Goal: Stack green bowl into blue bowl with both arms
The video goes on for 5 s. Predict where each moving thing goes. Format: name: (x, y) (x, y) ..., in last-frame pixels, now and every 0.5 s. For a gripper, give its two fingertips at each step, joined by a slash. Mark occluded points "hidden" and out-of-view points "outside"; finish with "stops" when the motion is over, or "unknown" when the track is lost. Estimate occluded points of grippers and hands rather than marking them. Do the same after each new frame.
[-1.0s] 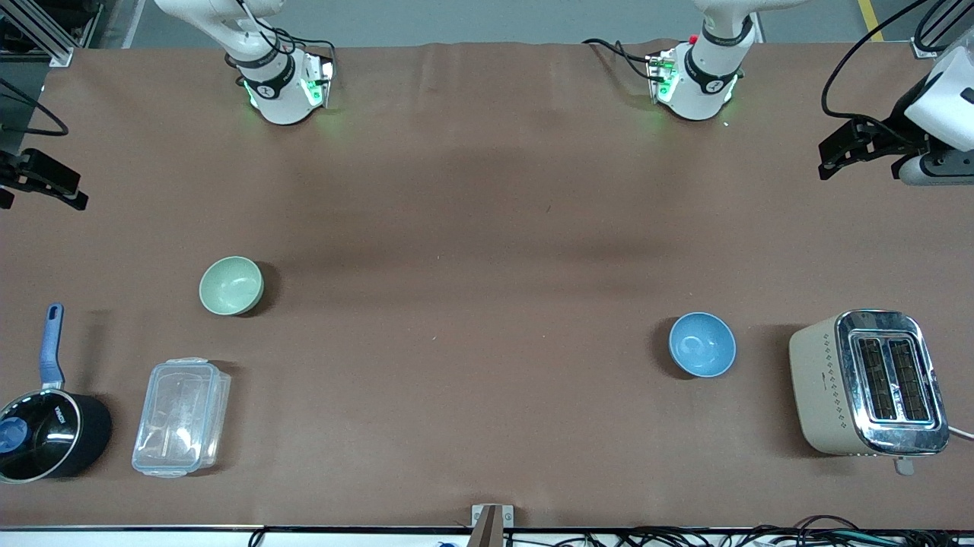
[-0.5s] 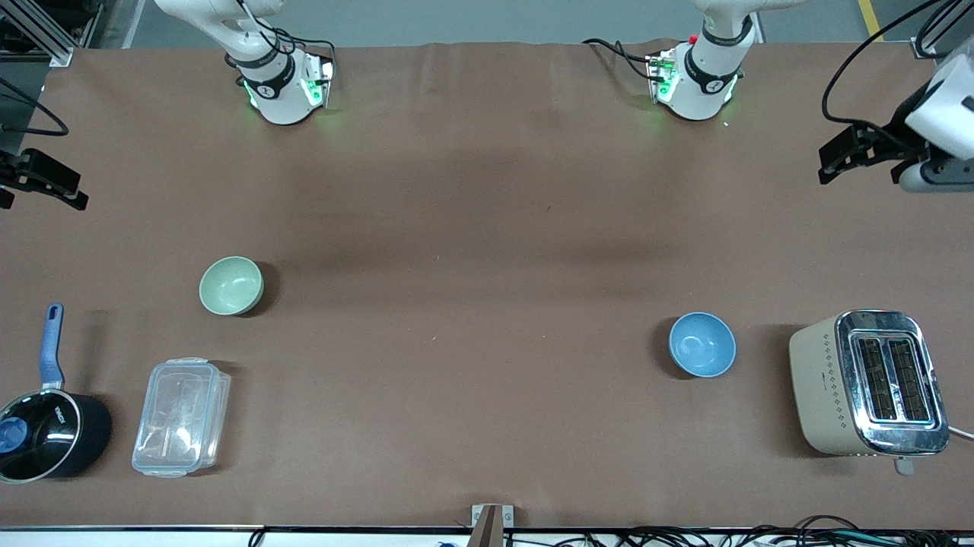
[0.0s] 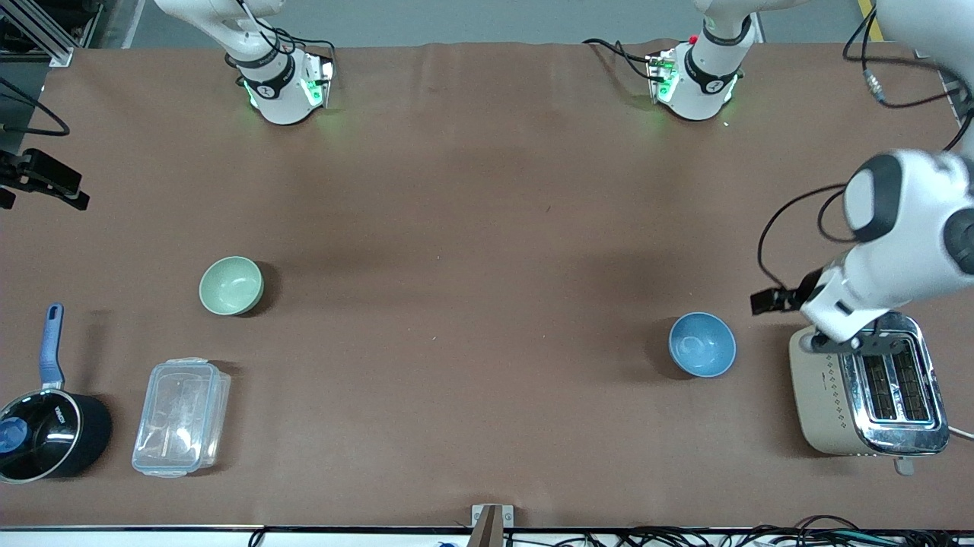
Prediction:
green bowl: (231, 286) (231, 286) (231, 286) (231, 286) (231, 286) (229, 282) (241, 272) (313, 270) (409, 273) (471, 272) (491, 266)
blue bowl: (702, 345) (702, 345) (696, 344) (613, 339) (505, 298) (473, 285) stops
robot's left gripper: (757, 309)/(807, 309) (724, 347)/(762, 346) (724, 353)/(731, 353) (642, 342)/(644, 342) (522, 293)/(525, 293) (493, 292)/(505, 291) (553, 325)/(599, 314) (698, 326)/(753, 318) (782, 266)/(845, 261) (799, 206)/(863, 204) (794, 189)/(857, 188)
robot's right gripper: (16, 203)/(84, 204) (36, 205)/(100, 206) (133, 266)/(183, 266) (167, 280)/(210, 279) (191, 285)/(226, 284) (207, 283)/(213, 283) (187, 268)/(190, 269) (288, 254)/(290, 255) (383, 256)/(385, 257) (448, 256)/(449, 257) (464, 252)/(466, 253)

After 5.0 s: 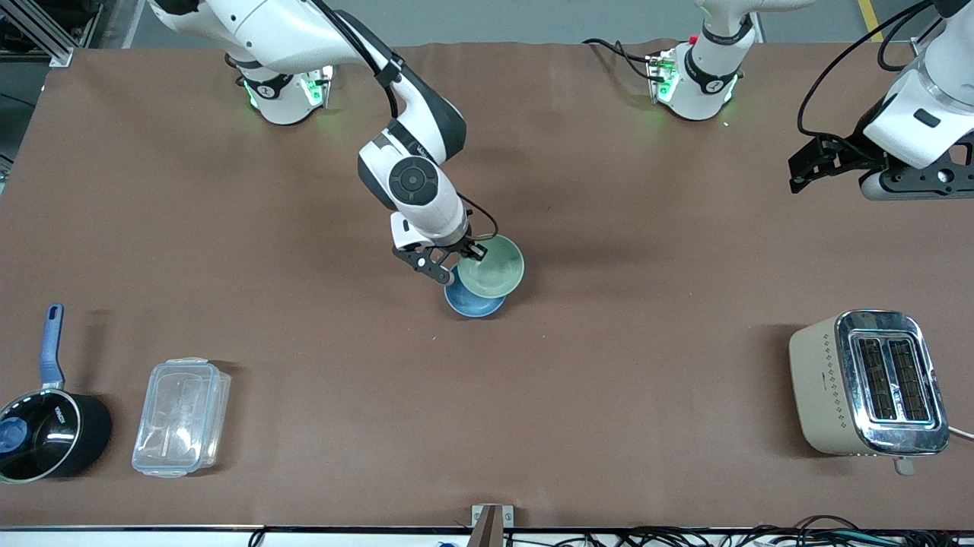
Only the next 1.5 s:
green bowl: (492, 266) (485, 271) (475, 284) (475, 284)
robot's right gripper: (464, 252)/(466, 253) (459, 256)/(460, 257) (451, 259)/(458, 263) (384, 270)/(417, 293)

